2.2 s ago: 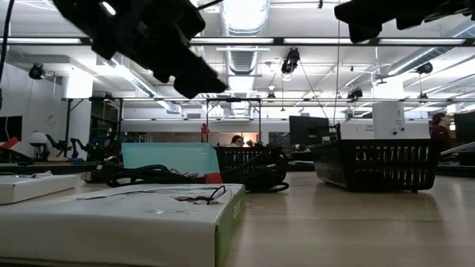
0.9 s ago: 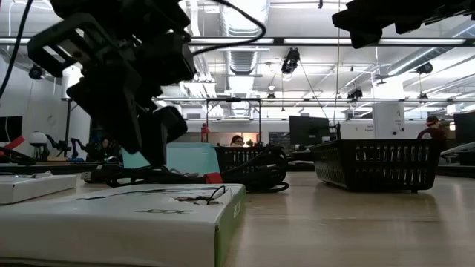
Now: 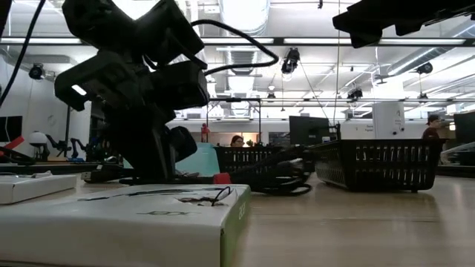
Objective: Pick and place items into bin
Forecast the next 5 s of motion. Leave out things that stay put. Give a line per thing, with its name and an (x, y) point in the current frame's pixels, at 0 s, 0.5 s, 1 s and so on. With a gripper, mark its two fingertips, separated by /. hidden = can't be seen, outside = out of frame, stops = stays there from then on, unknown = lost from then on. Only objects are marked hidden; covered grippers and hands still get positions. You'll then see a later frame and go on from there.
black cable bundle with red strap: (219, 177) (219, 142) (221, 78) (194, 121) hidden hidden hidden hidden hidden hidden hidden
black cable bundle with plugs: (126, 174) (126, 174) (126, 174) (126, 174) (126, 174) (126, 174) (126, 174) (126, 174) (127, 172) (131, 163) (135, 154)
robot's left gripper: (171, 192)/(168, 190) (178, 134)/(177, 134) (193, 88)/(193, 88) (178, 125)/(178, 125) (170, 153)/(171, 153) (182, 138)/(184, 137) (210, 73)/(201, 67) (172, 124)/(158, 116) (150, 164)/(139, 163) (146, 186)/(136, 187) (143, 175)/(142, 175)
robot's right gripper: (345, 15)/(332, 23) (345, 16)/(333, 25) (346, 18)/(334, 27) (346, 20)/(334, 29) (347, 23)/(335, 32) (347, 23)/(335, 32) (347, 23)/(335, 32) (347, 24)/(335, 33) (349, 29)/(336, 37) stops

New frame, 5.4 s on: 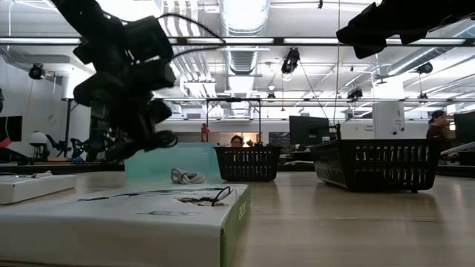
black cable bundle with plugs: (138, 147) (186, 112) (186, 128) (206, 142) (204, 146) (203, 147) (202, 147) (192, 145) hidden hidden hidden
robot's left gripper: (155, 147)/(153, 147) (196, 112)/(195, 113) (191, 126)/(190, 129) (197, 118)/(193, 125) (211, 90)/(205, 93) (219, 100)/(208, 101) (227, 129)/(226, 131) (212, 127)/(212, 127) (197, 116)/(197, 117) (205, 95)/(191, 99) (199, 150)/(180, 157)
robot's right gripper: (349, 28)/(336, 37) (349, 29)/(336, 37) (349, 30)/(337, 38) (349, 30)/(337, 38) (350, 33)/(338, 42) (350, 34)/(338, 43) (350, 34)/(338, 43) (350, 35)/(338, 43) (351, 35)/(338, 44) stops

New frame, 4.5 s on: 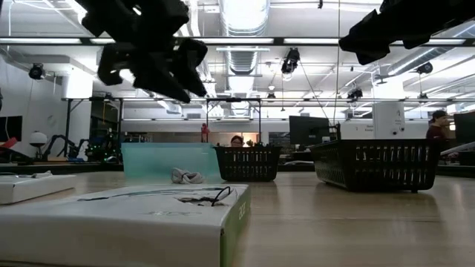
white cable bundle: (187, 177) (187, 177) (187, 177) (186, 155) (185, 119) (182, 108) (177, 133) hidden hidden hidden hidden
robot's left gripper: (205, 95)/(191, 99) (199, 150)/(180, 157) (199, 174)/(180, 183) (188, 180)/(185, 181) (189, 131)/(187, 132) (185, 108)/(185, 109) (182, 130)/(181, 132) (177, 126)/(175, 132) (70, 120)/(78, 121) (8, 130)/(18, 137) outside
robot's right gripper: (351, 37)/(339, 45) (352, 38)/(339, 47) (352, 39)/(339, 47) (352, 39)/(339, 47) (352, 39)/(340, 47) (352, 39)/(340, 48) (352, 39)/(340, 48) (352, 39)/(340, 48) (357, 53)/(344, 60) (365, 76)/(352, 81) (365, 76)/(353, 82)

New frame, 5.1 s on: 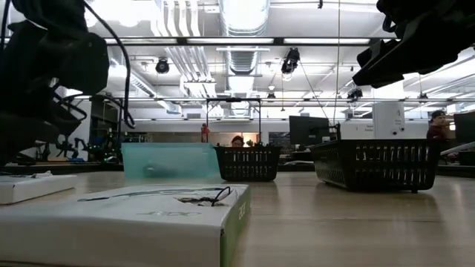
thin black cable bundle: (7, 177) (24, 162) (120, 97) (192, 84) (194, 127) hidden hidden hidden hidden hidden hidden
robot's left gripper: outside outside (168, 69)/(168, 69) (188, 92)/(188, 92) (195, 109)/(195, 115) (168, 92)/(171, 80) (116, 112)/(137, 90) (82, 151)/(113, 146) (43, 155)/(85, 152) (40, 169)/(83, 169) (5, 201)/(50, 208)
robot's right gripper: (365, 76)/(353, 82) (365, 75)/(353, 82) (364, 72)/(352, 79) (361, 65)/(349, 72) (361, 65)/(349, 73) (361, 67)/(350, 76) (363, 70)/(351, 77) (370, 85)/(358, 91) (378, 99)/(365, 104) stops

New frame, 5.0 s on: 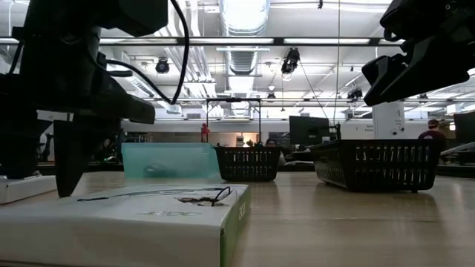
flat white box: (22, 188) (55, 186) (175, 106) (246, 79) (251, 114) (253, 130) (254, 141) (254, 152) (254, 160) stops
robot's left gripper: (6, 201)/(49, 208) (55, 200)/(56, 201) (179, 103)/(179, 103) (260, 61)/(260, 61) (267, 94)/(267, 94) (265, 113)/(267, 112) (264, 122)/(267, 119) (256, 120)/(272, 109) (289, 56)/(308, 24) outside (307, 68)/(382, 3)
robot's right gripper: (378, 100)/(364, 104) (378, 100)/(365, 104) (382, 100)/(367, 104) (381, 98)/(367, 103) (380, 98)/(367, 103) (381, 99)/(367, 104) (381, 100)/(368, 105) (382, 100)/(368, 105) (384, 104)/(370, 108) (386, 107)/(372, 111) (387, 110)/(373, 113)

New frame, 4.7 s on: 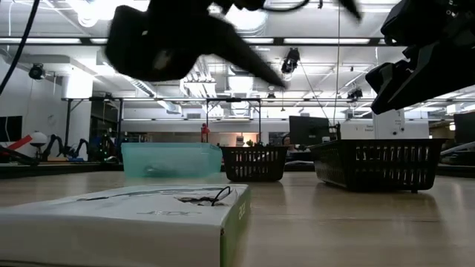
white and green Acer box: (135, 222) (135, 222) (125, 221) (115, 219) (86, 210) (62, 201) (115, 164) (206, 131) (258, 121) (250, 148) (249, 154)
robot's left gripper: (296, 68)/outside (287, 99)/(365, 41) (230, 135)/(314, 85) (226, 212)/(327, 167) (85, 221)/(135, 226) (48, 228)/(61, 233) (175, 105)/(175, 105) (288, 64)/(288, 64) (274, 114)/(274, 114) (261, 134)/(264, 131) (262, 82)/(271, 77)
robot's right gripper: (386, 108)/(372, 112) (387, 109)/(373, 113) (387, 109)/(372, 113) (387, 110)/(373, 113) (387, 110)/(372, 113) (387, 110)/(373, 113) (387, 110)/(373, 113) (387, 109)/(372, 113) (387, 109)/(372, 112) (386, 109)/(372, 113) (384, 93)/(370, 101)

